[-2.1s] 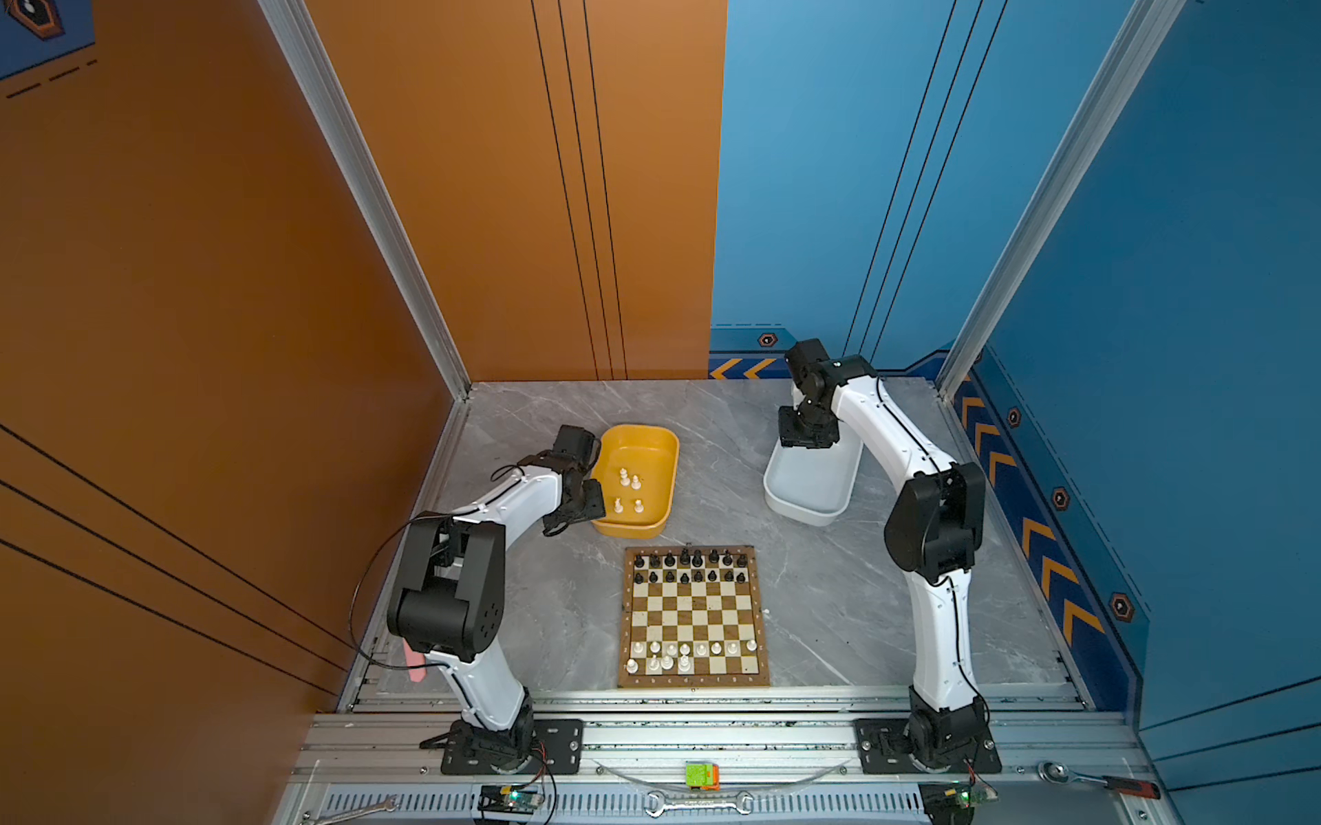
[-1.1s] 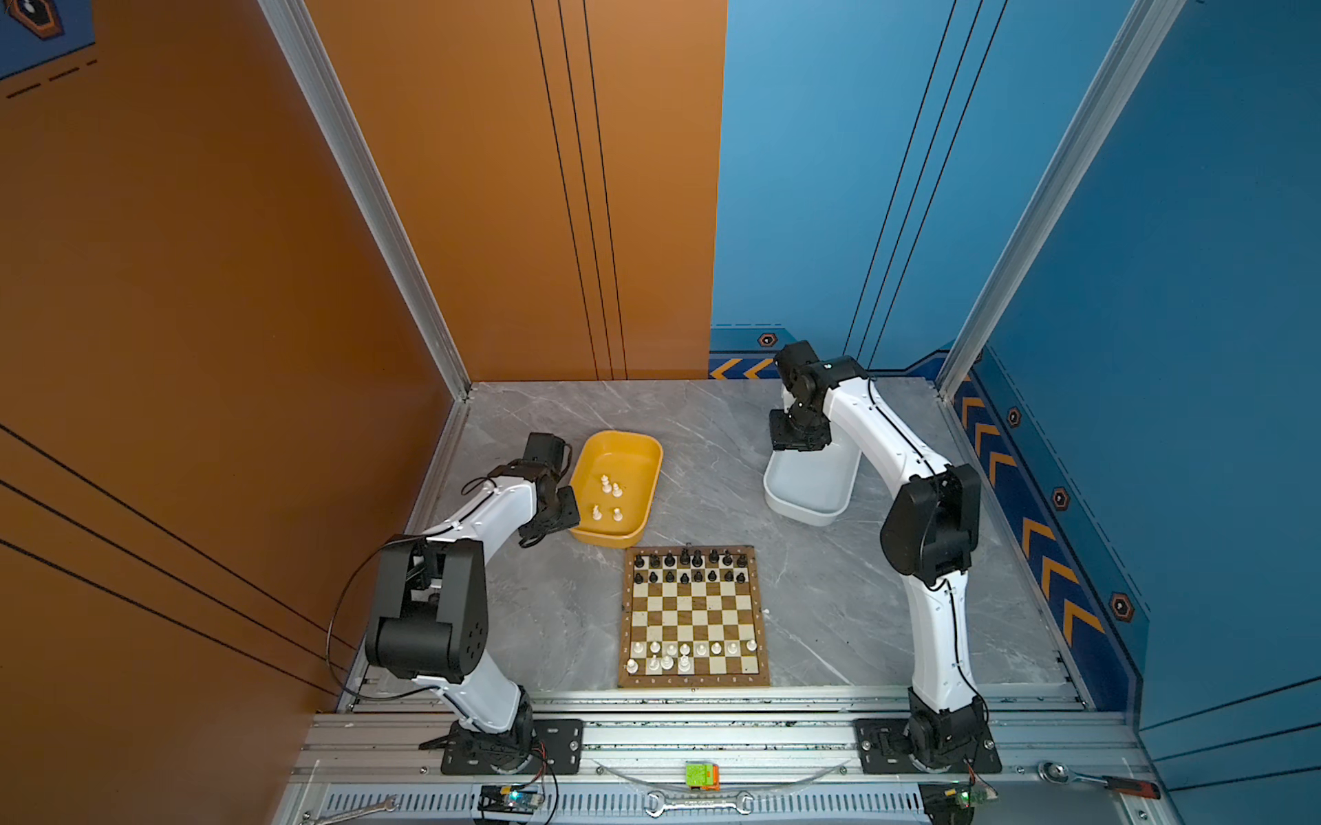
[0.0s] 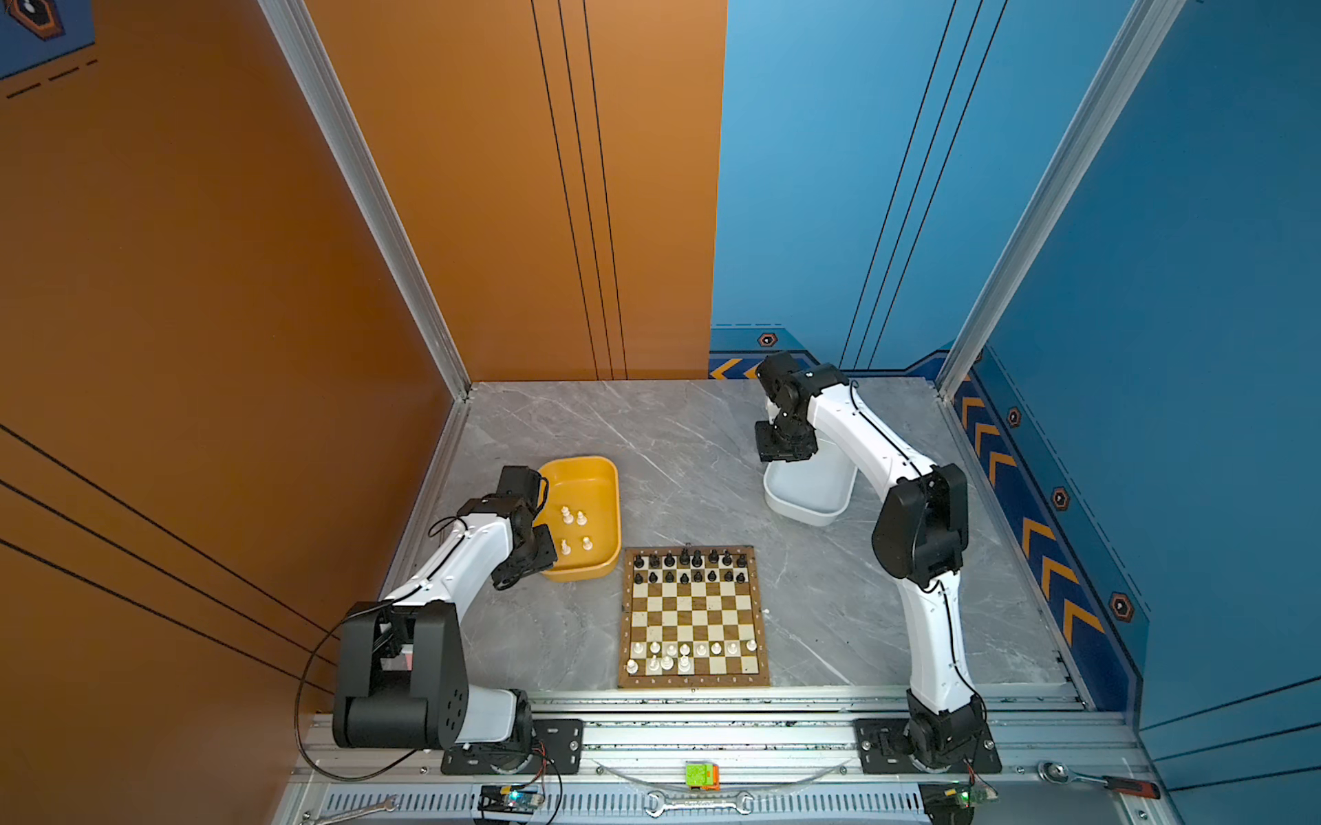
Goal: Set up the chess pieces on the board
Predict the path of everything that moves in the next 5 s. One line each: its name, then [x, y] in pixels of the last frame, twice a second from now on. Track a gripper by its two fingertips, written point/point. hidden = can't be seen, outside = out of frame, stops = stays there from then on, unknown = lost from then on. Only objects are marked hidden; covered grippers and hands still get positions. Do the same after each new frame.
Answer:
robot's left gripper: [521, 571]/[541, 564] [507, 586]/[527, 579] [499, 571]/[537, 555] [529, 571]/[569, 559] [550, 577]/[589, 567] [553, 576]/[593, 567] [534, 570]/[574, 559] stops
robot's right gripper: [763, 460]/[786, 459] [761, 484]/[783, 482] [768, 510]/[794, 505] [775, 600]/[808, 592] [775, 652]/[808, 643] [765, 686]/[797, 677] [747, 698]/[779, 688] [743, 690]/[775, 683] stops

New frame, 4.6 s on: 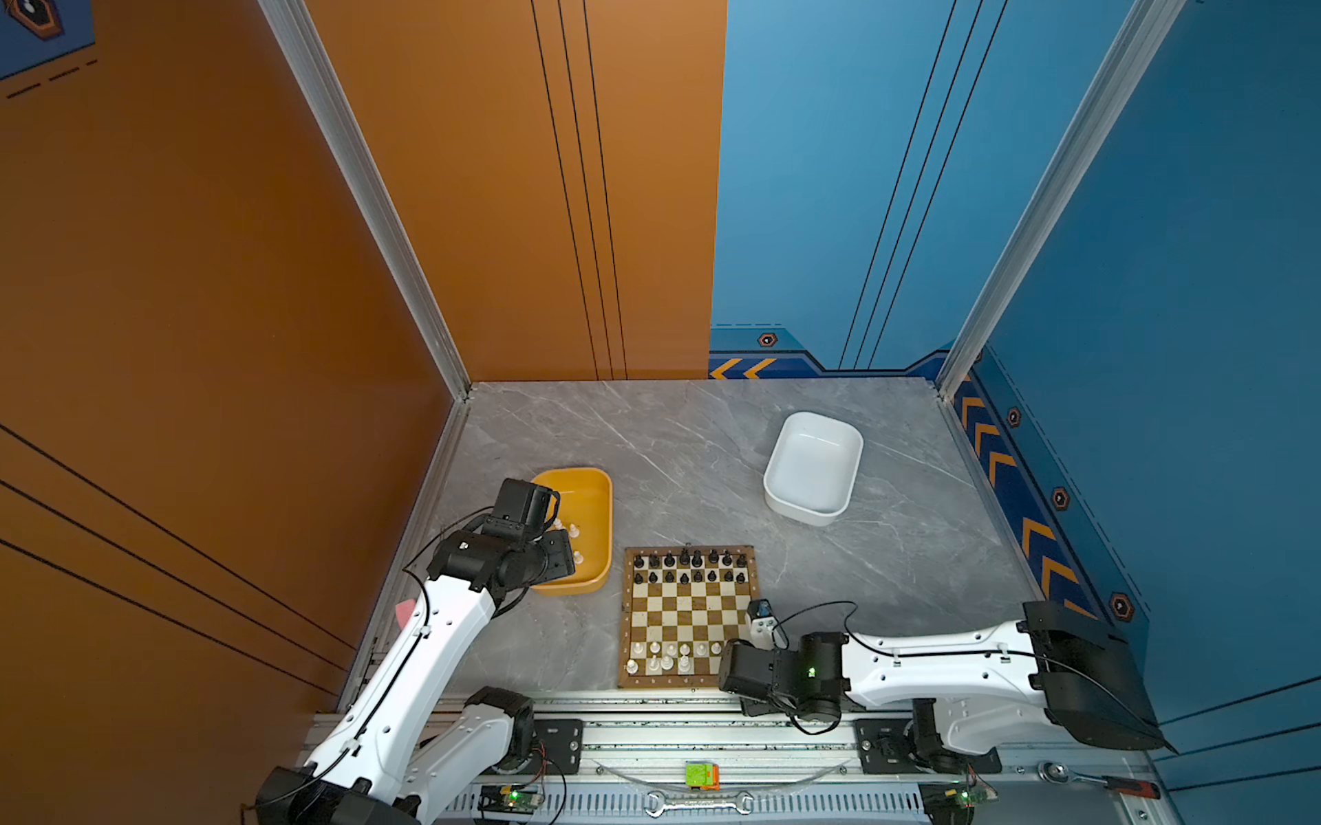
wooden chessboard: [694, 615] [694, 615] [694, 615] [693, 615] [691, 615] [684, 596] [676, 577] [675, 565] stops
robot's left gripper: [527, 567]/[566, 556] [527, 566]/[566, 555] [527, 565]/[566, 554] [527, 564]/[566, 554] [528, 563]/[567, 553] [530, 554]/[568, 545] [527, 543]/[567, 535] [521, 534]/[560, 524] [522, 522]/[558, 511] [537, 522]/[565, 513] [538, 517]/[561, 509]
robot's right gripper: [742, 688]/[775, 682] [740, 689]/[772, 683] [739, 692]/[772, 686] [741, 694]/[773, 689] [740, 691]/[772, 687] [732, 673]/[763, 671] [723, 647]/[753, 646] [730, 635]/[760, 633] [745, 562]/[781, 561] [722, 502]/[757, 498] [713, 499]/[763, 493]

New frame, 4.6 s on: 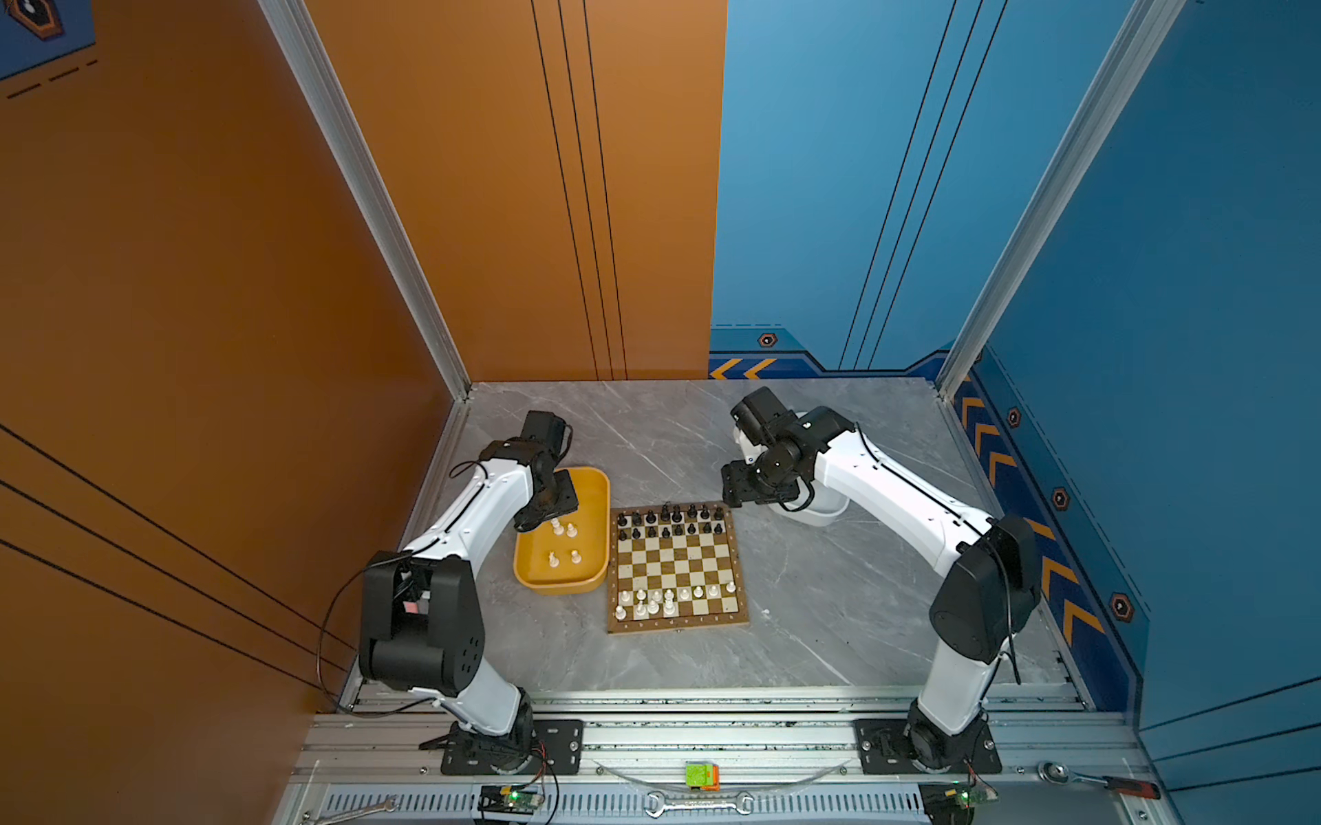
robot's left gripper: [540, 516]/[566, 507] [536, 518]/[558, 510] [542, 523]/[559, 517] [544, 526]/[561, 521] [547, 519]/[562, 514] [549, 522]/[563, 517] [553, 523]/[559, 521] [557, 513]/[563, 512] [563, 499]/[569, 498] [627, 535]/[633, 534] [672, 580]/[678, 581]
robot's right gripper: [725, 499]/[761, 496] [706, 498]/[756, 491] [699, 504]/[749, 497] [700, 504]/[750, 497] [705, 501]/[754, 495] [705, 502]/[755, 495] [702, 504]/[752, 497] [697, 491]/[748, 485] [689, 507]/[741, 495] [742, 545]/[797, 531] [790, 577]/[847, 567]

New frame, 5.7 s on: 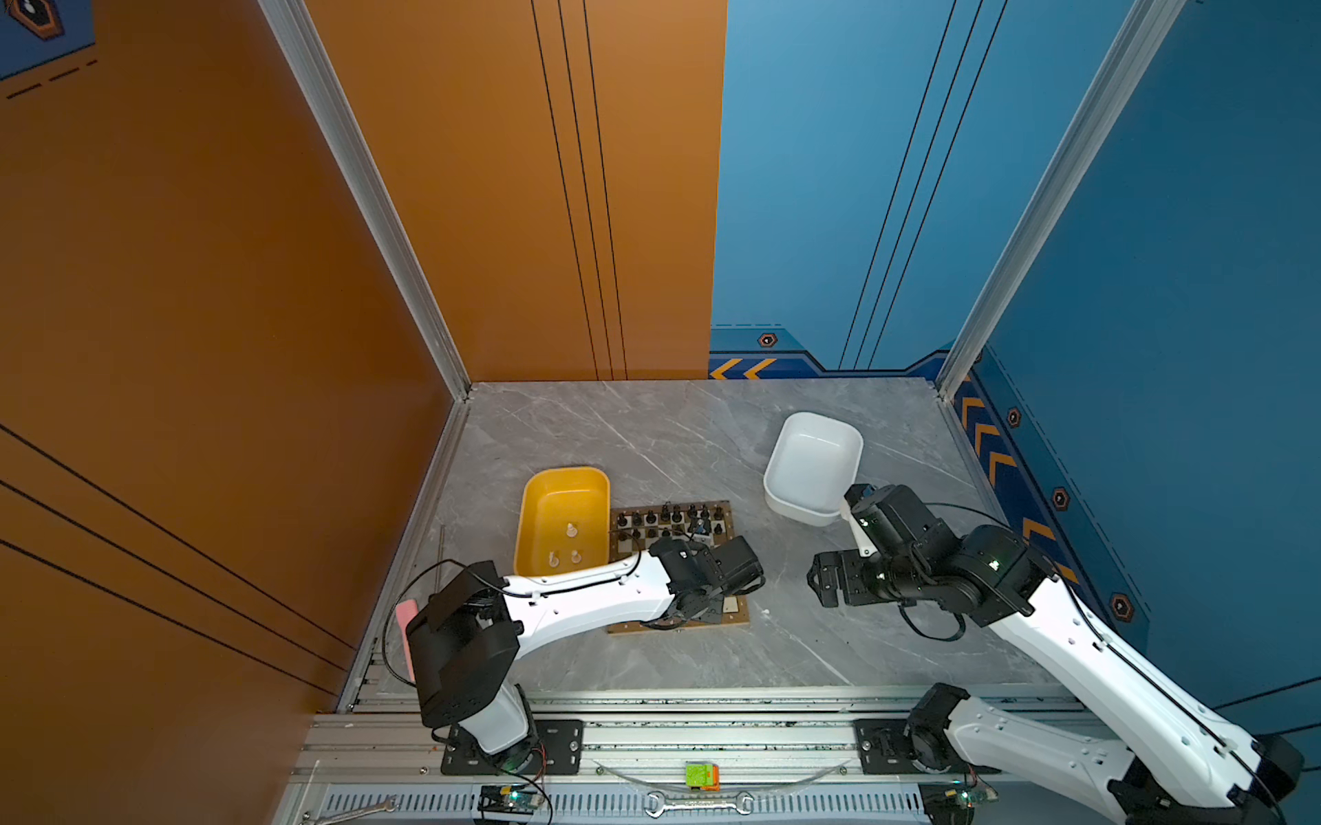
robot's left gripper: [688, 598]/[694, 599] [686, 606]/[691, 607] [686, 606]/[692, 607] [681, 601]/[697, 604] [694, 565]/[715, 567] [570, 511]/[591, 505] [568, 523]/[583, 518] [566, 524]/[579, 520] [569, 527]/[576, 525] [574, 522]/[577, 521] [633, 516]/[637, 515]
robot's right gripper: [810, 580]/[867, 574] [815, 579]/[872, 575] [819, 581]/[876, 577] [821, 580]/[879, 577] [819, 580]/[876, 577] [766, 533]/[820, 528] [722, 497]/[772, 492] [720, 493]/[770, 488] [722, 493]/[771, 488] [722, 494]/[772, 489] [759, 543]/[812, 536]

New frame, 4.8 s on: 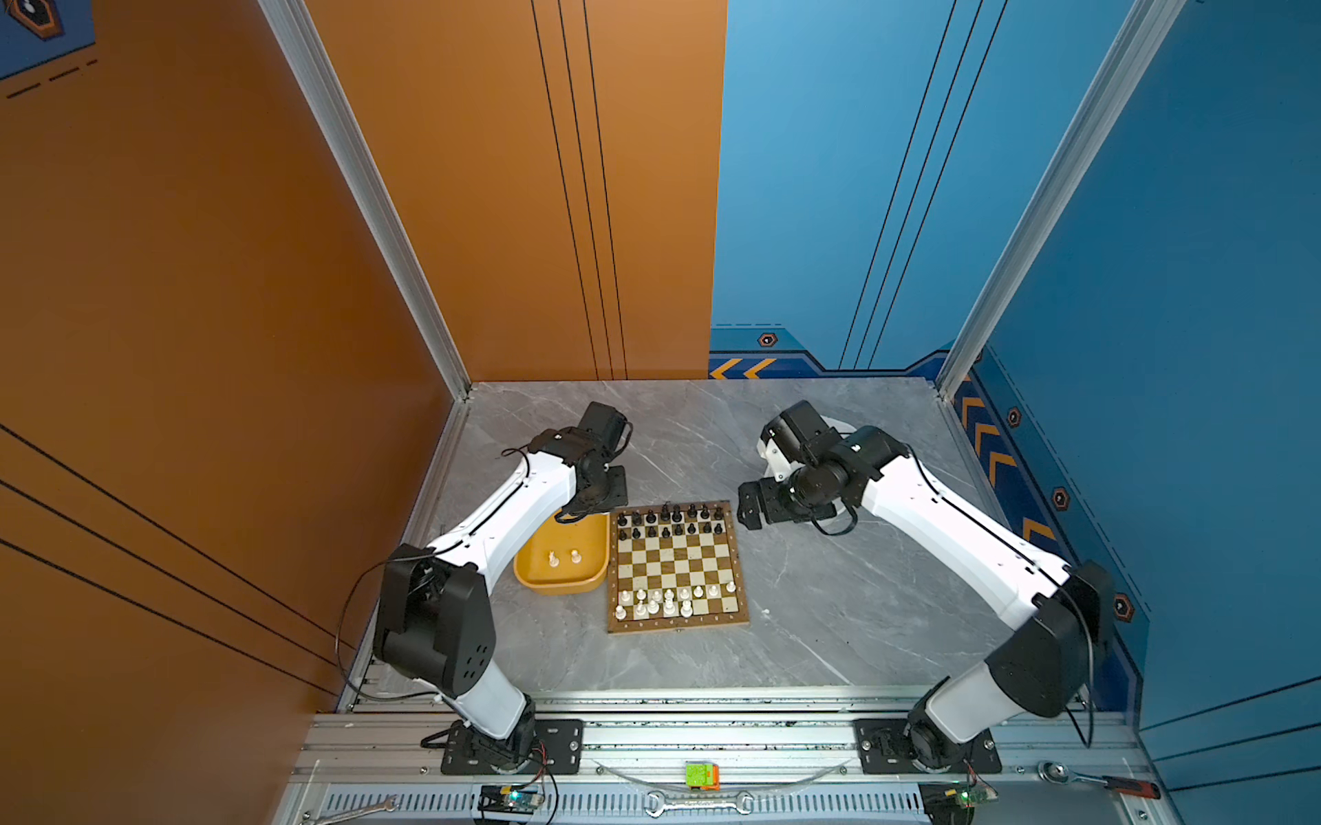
robot's left gripper: [604, 504]/[607, 504] [670, 563]/[674, 563] [700, 589]/[704, 590] [709, 597]/[713, 598] [703, 600]/[707, 601] [703, 602]/[707, 603] [698, 598]/[711, 602] [699, 600]/[712, 605] [697, 603]/[715, 609] [701, 595]/[720, 601] [701, 557]/[723, 563]
robot's right gripper: [739, 518]/[791, 511] [790, 570]/[845, 566] [814, 586]/[871, 584] [822, 592]/[879, 591] [827, 595]/[884, 595] [827, 595]/[885, 596] [826, 596]/[884, 596] [825, 597]/[883, 597] [827, 596]/[886, 596] [828, 595]/[887, 595] [820, 585]/[877, 583]

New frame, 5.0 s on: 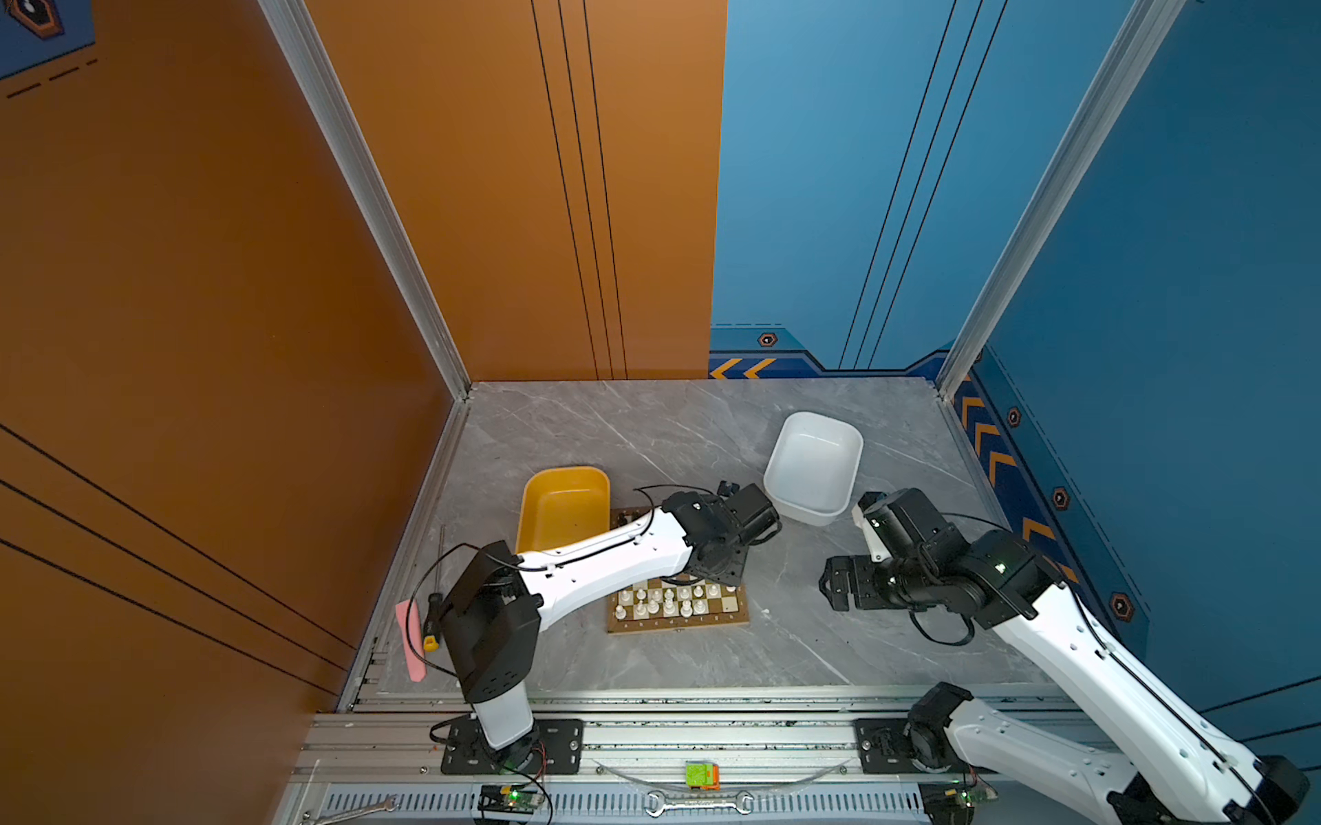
robot's left gripper: [703, 561]/[725, 567] [612, 526]/[636, 525] [563, 540]/[583, 534] [571, 551]/[588, 547] [570, 551]/[585, 548] [575, 549]/[582, 548] [574, 552]/[584, 549] [577, 555]/[585, 554] [578, 542]/[582, 541] [634, 517]/[638, 517] [714, 571]/[718, 572]
robot's right gripper: [821, 587]/[880, 585] [775, 547]/[829, 542] [723, 503]/[772, 499] [717, 490]/[765, 488] [718, 487]/[766, 484] [719, 487]/[768, 485] [715, 493]/[764, 489] [718, 503]/[767, 497] [721, 500]/[771, 495] [761, 531]/[814, 524] [823, 579]/[879, 578]

